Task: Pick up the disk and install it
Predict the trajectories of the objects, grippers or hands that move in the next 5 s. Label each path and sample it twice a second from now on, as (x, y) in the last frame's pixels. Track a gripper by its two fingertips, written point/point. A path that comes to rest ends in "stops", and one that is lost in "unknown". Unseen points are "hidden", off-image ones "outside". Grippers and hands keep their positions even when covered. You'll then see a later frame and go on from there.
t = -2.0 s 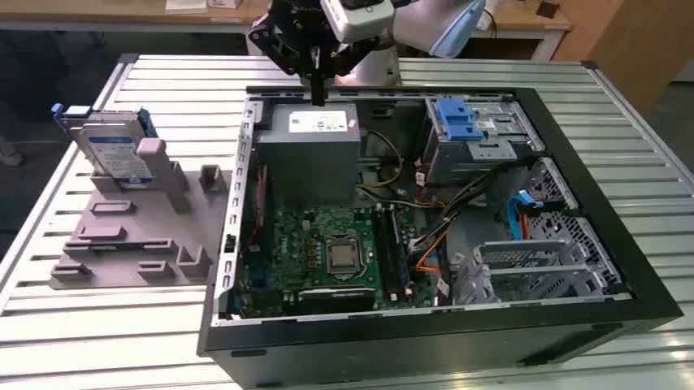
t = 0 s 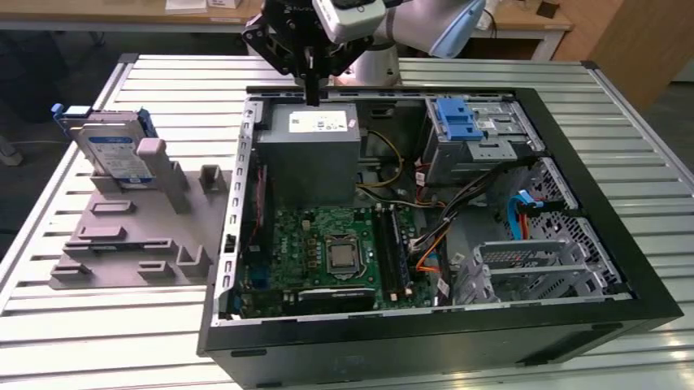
gripper: (317, 102)/(316, 102) (316, 102)/(315, 102) (314, 102)/(314, 102) (313, 102)/(313, 102) (312, 102)/(311, 102) (310, 103)/(310, 102) (309, 103)/(309, 103) (308, 103)/(307, 103) (305, 102)/(305, 102) (302, 98)/(302, 98) (299, 97)/(299, 97)

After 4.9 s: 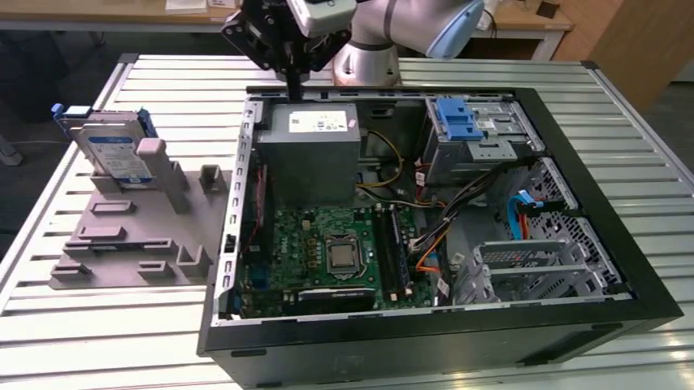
gripper: (300, 98)/(299, 98) (298, 97)/(297, 97) (296, 97)/(296, 97) (295, 97)/(294, 97) (293, 96)/(293, 96) (292, 96)/(291, 96) (290, 96)/(290, 96) (289, 96)/(289, 96) (288, 96)/(287, 96) stops

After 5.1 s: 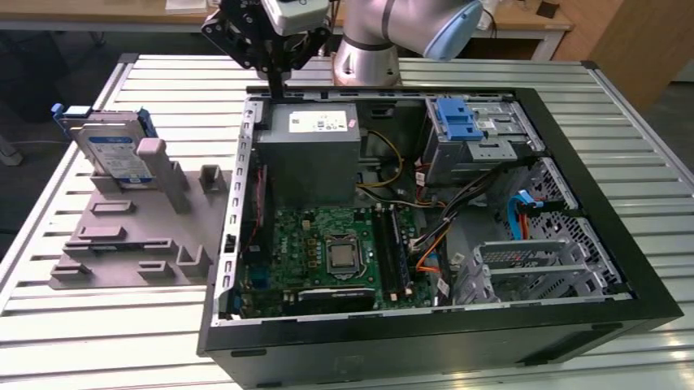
gripper: (283, 96)/(282, 96) (282, 96)/(281, 96) (281, 96)/(280, 96) (280, 96)/(279, 96) (279, 96)/(278, 96) (278, 96)/(277, 96) (277, 95)/(277, 95) (277, 95)/(276, 95) (277, 95)/(276, 95) (275, 95)/(275, 95) (266, 94)/(265, 94)

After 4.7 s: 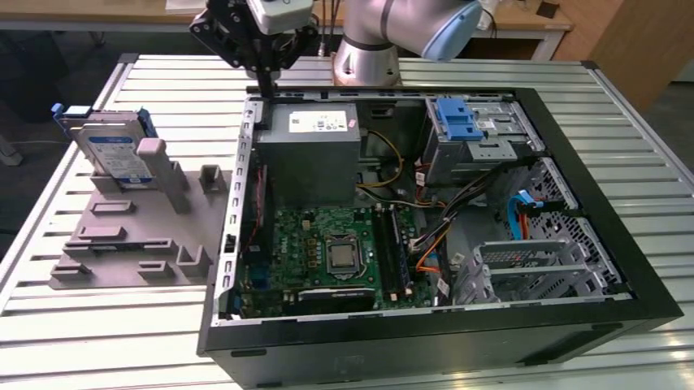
gripper: (272, 95)/(272, 95) (263, 94)/(263, 93) (259, 93)/(259, 93) (255, 93)/(255, 93) (251, 92)/(251, 92) (247, 92)/(247, 92) (243, 91)/(243, 91) (239, 91)/(239, 91) (236, 91)/(235, 91) (232, 90)/(232, 90) (229, 90)/(228, 90)

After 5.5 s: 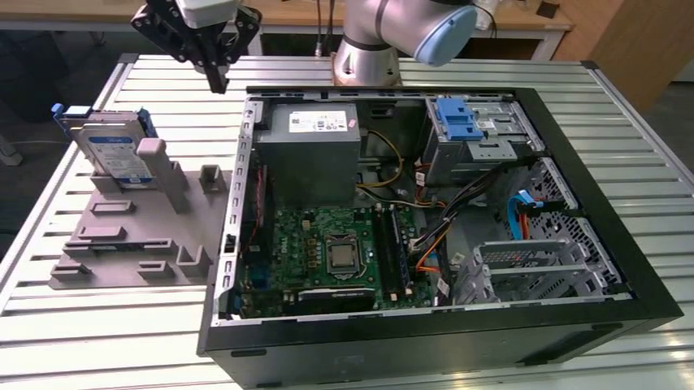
gripper: (225, 90)/(225, 90) (221, 90)/(221, 90) (218, 89)/(217, 89) (215, 89)/(214, 89) (211, 89)/(211, 89) (208, 88)/(208, 88) (205, 88)/(205, 88) (202, 88)/(202, 88) (200, 87)/(199, 87) stops

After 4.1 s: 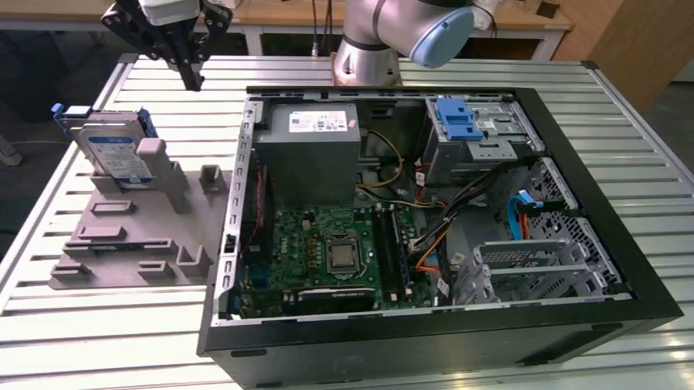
gripper: (199, 87)/(199, 87) (197, 87)/(197, 87) (195, 87)/(195, 87) (192, 85)/(191, 85) (188, 82)/(187, 82) (173, 82)/(173, 82) (157, 82)/(157, 82) (145, 82)/(144, 82) (129, 83)/(129, 83) (111, 83)/(111, 83) (92, 85)/(92, 85)

